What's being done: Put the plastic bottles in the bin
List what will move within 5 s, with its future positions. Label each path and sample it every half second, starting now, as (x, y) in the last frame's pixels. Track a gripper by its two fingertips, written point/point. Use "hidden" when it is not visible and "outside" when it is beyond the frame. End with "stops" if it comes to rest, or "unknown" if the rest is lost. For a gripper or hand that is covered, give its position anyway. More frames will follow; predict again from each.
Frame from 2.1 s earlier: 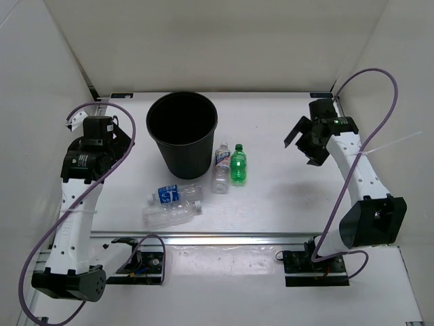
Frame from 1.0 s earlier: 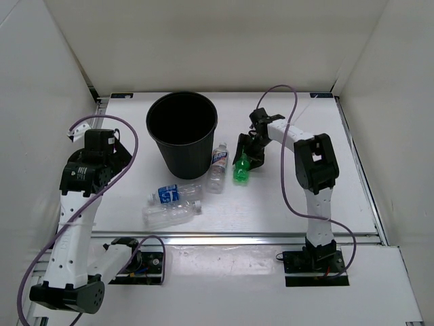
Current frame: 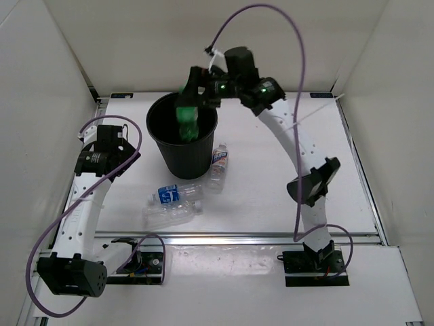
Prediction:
clear bottle with white, blue and orange label: (218, 168) (218, 168) (218, 168) (218, 169) (217, 168) (237, 139) (224, 72) (183, 96) hidden hidden hidden
robot's left gripper: (114, 175)/(132, 158) (115, 182)/(133, 164) (115, 182)/(132, 164) (115, 188)/(132, 169) (114, 192)/(132, 174) (121, 201)/(136, 182) (124, 201)/(140, 182) (133, 196)/(150, 179) (141, 179)/(161, 174) (159, 179)/(176, 190) (176, 192)/(188, 208)
robot's right gripper: (177, 102)/(194, 103) (249, 105)/(265, 116) (228, 144)/(242, 156) (214, 150)/(228, 161) (212, 153)/(223, 162) (232, 126)/(246, 135) (223, 52)/(233, 61) (174, 87)/(191, 89) (225, 79)/(245, 84) (226, 91)/(245, 97) (238, 87)/(256, 94)

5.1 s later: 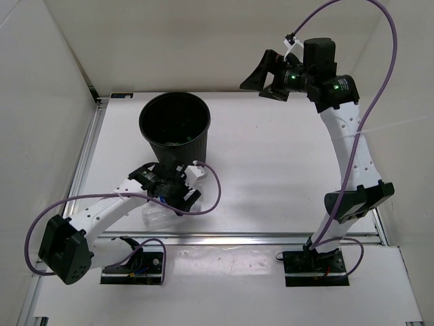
clear unlabelled bottle: (171, 213) (173, 213) (180, 209) (195, 197) (203, 150) (188, 95) (185, 117) (174, 128) stops
clear bottle with blue label: (176, 195) (176, 195) (176, 195) (176, 196) (176, 196) (176, 196) (176, 196) (176, 196) (175, 197) (174, 200) (202, 184)
robot's left gripper: (176, 195)/(188, 211) (179, 202)/(191, 218) (185, 204)/(194, 218) (207, 186)/(217, 201) (233, 136)/(245, 154) (171, 55)/(193, 61) (166, 102)/(191, 111) (177, 158)/(196, 173) (176, 176)/(191, 192) (176, 188)/(190, 204) (200, 183)/(210, 194)
robot's right gripper: (241, 86)/(259, 93) (249, 89)/(265, 98) (249, 95)/(265, 104) (250, 96)/(267, 106) (253, 99)/(270, 109) (254, 97)/(271, 106) (254, 100)/(271, 109) (252, 102)/(268, 112) (253, 102)/(269, 112) (253, 104)/(270, 115) (254, 106)/(271, 116)

